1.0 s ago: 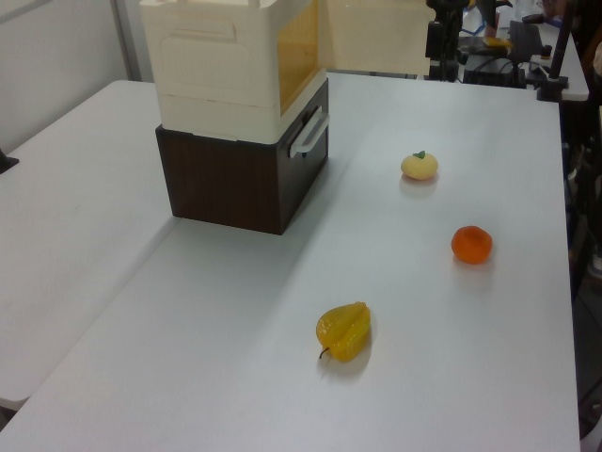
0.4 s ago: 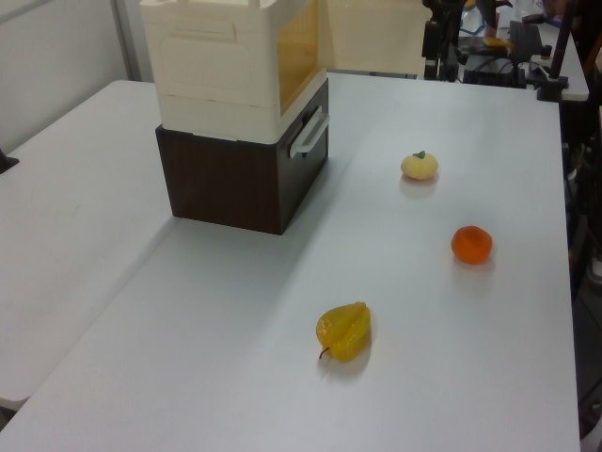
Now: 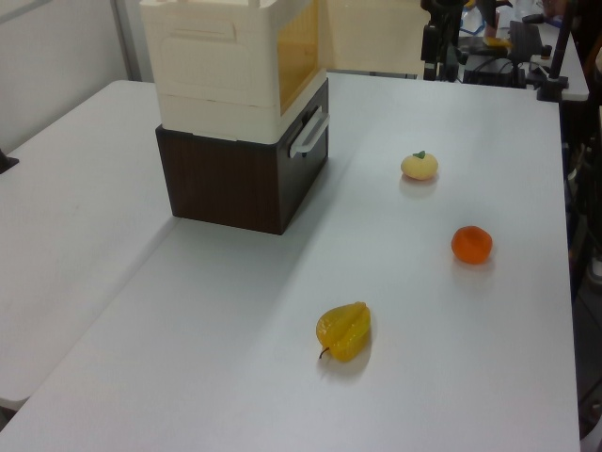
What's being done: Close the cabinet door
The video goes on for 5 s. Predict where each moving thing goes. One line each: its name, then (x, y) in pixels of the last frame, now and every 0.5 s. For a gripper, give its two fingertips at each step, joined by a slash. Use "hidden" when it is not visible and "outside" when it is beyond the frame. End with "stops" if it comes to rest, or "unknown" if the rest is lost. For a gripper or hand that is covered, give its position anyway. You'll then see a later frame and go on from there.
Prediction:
cream cabinet door: (385, 34) (385, 34) (385, 34) (385, 34) (385, 34) (385, 34) (385, 34) (382, 39) (365, 47) (338, 55) (306, 58)
gripper: (438, 63)/(428, 80) (433, 77)/(431, 79) (432, 61)/(432, 61) (430, 12)/(430, 12) outside outside (432, 4)/(432, 4) (416, 11)/(416, 11) (394, 28)/(394, 28) (346, 43)/(346, 43) (308, 31)/(308, 31)

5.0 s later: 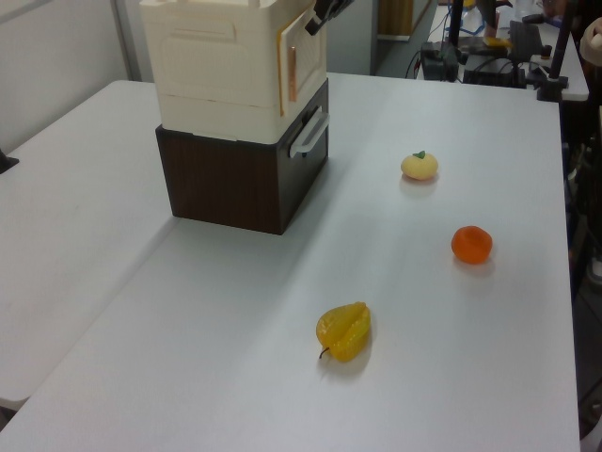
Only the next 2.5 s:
gripper: (308, 31)/(307, 31) (301, 34)/(301, 34) (298, 30)/(298, 30) (310, 57)/(310, 57) (380, 84)/(380, 84) (423, 89)/(423, 89)

